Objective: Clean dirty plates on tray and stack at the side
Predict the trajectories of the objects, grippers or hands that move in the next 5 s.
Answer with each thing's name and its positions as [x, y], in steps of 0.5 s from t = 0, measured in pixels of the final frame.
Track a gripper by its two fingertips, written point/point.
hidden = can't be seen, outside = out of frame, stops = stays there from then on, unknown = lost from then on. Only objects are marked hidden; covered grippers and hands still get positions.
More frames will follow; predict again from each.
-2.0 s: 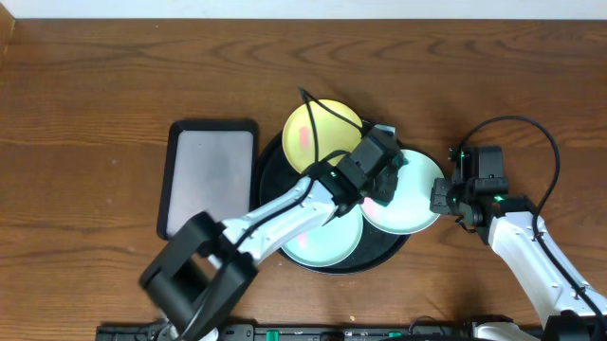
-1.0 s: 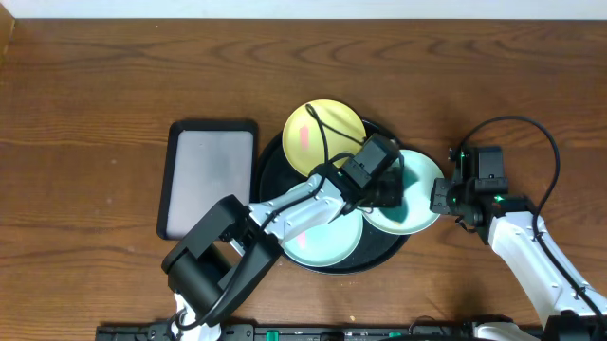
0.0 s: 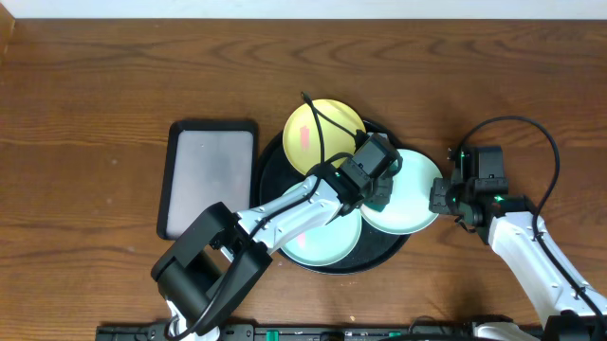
green and yellow sponge: [381, 187] [384, 182] [406, 171] [300, 161] [215, 167] [202, 174] [199, 179] stops
robot's left gripper: [379, 179]/[382, 180] [382, 175]/[384, 175] [414, 170]/[416, 170] [304, 152]/[307, 151] [199, 160]/[202, 160] [198, 172]/[201, 171] [191, 176]/[209, 174] [171, 152]/[202, 144] [88, 172]/[124, 146] stops

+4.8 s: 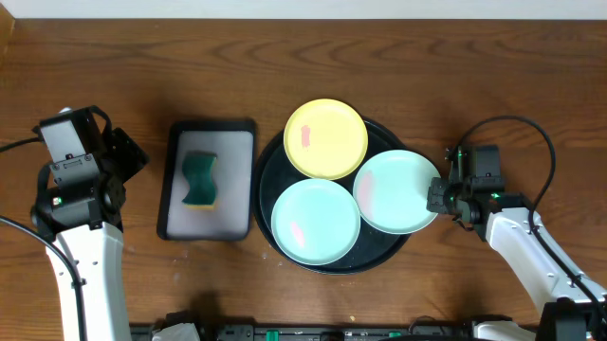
mint green plate: [396, 191] [396, 191] [396, 191] [397, 190] [400, 186] [402, 188] [392, 174] [354, 157] [282, 138] [241, 138] [211, 129]
robot's right gripper: [439, 192]/[439, 192] [439, 192]/[439, 192] [437, 192]/[443, 193] [436, 191]/[444, 192] [440, 188]/[440, 188] [447, 186]/[447, 186] [444, 165]/[444, 165] [395, 150]/[395, 150] [322, 125]/[322, 125] [267, 118]/[267, 118] [246, 112]/[246, 112]

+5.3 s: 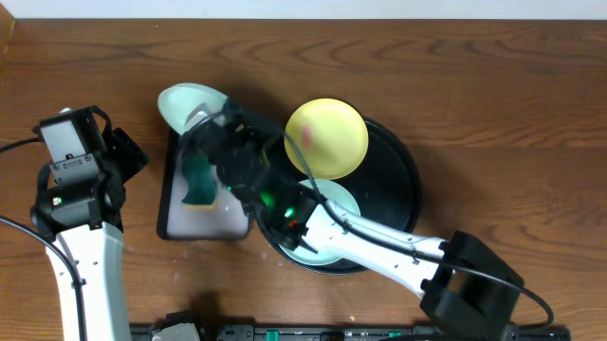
mint green plate: [201, 114] [198, 109] [206, 102] [220, 119] [253, 140] [354, 131] [437, 134] [457, 155] stops
robot's right gripper: [228, 103]/[228, 103] [216, 94]/[216, 94] [218, 89]/[218, 89] [250, 113]/[250, 113] [283, 118]/[283, 118] [401, 117]/[401, 117] [495, 138]/[495, 138] [499, 168]/[499, 168] [496, 169]/[508, 175] [451, 159]/[471, 164] [378, 151]/[400, 146]

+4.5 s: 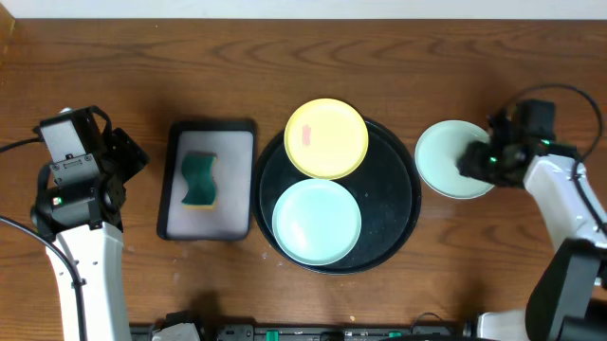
yellow plate: [325, 139] [325, 139] [325, 139] [325, 139] [326, 138] [331, 138] [353, 133] [368, 143] [384, 154] [389, 157] [389, 156]
robot's right gripper: [451, 159]/[471, 164] [378, 151]/[400, 146] [354, 140]/[376, 135] [363, 136]/[371, 135] [365, 139]/[368, 138] [365, 137]/[365, 137] [407, 126]/[407, 126] [441, 147]/[441, 147] [434, 154]/[434, 154] stops

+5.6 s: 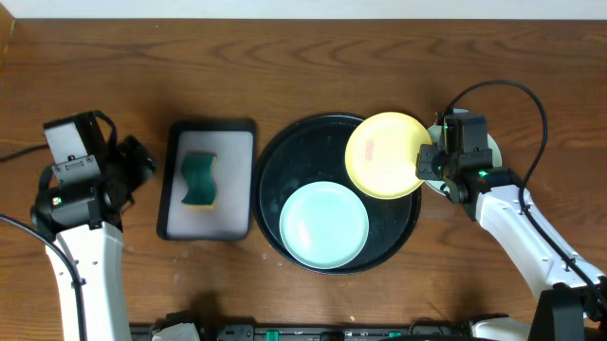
robot's left gripper: [107, 181]/[141, 155] [175, 172]/[185, 164] [258, 165]/[259, 165] [276, 150]/[280, 150] [188, 165]/[211, 158] [189, 179]/[214, 173] [183, 185]/[210, 179] [190, 194]/[215, 189] [191, 193]/[218, 188] [181, 173]/[212, 165] [182, 181]/[212, 173]

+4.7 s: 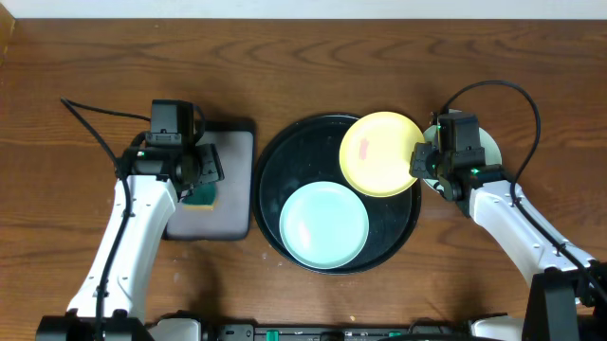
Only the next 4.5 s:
robot's left gripper: [180, 172]/[212, 165] [181, 185]/[209, 177] [187, 183]/[214, 176] [184, 177]/[210, 171] [183, 190]/[209, 184] [184, 190]/[209, 184] [186, 191]/[209, 185] [178, 175]/[202, 169] [184, 182]/[207, 177] [188, 187]/[210, 182]

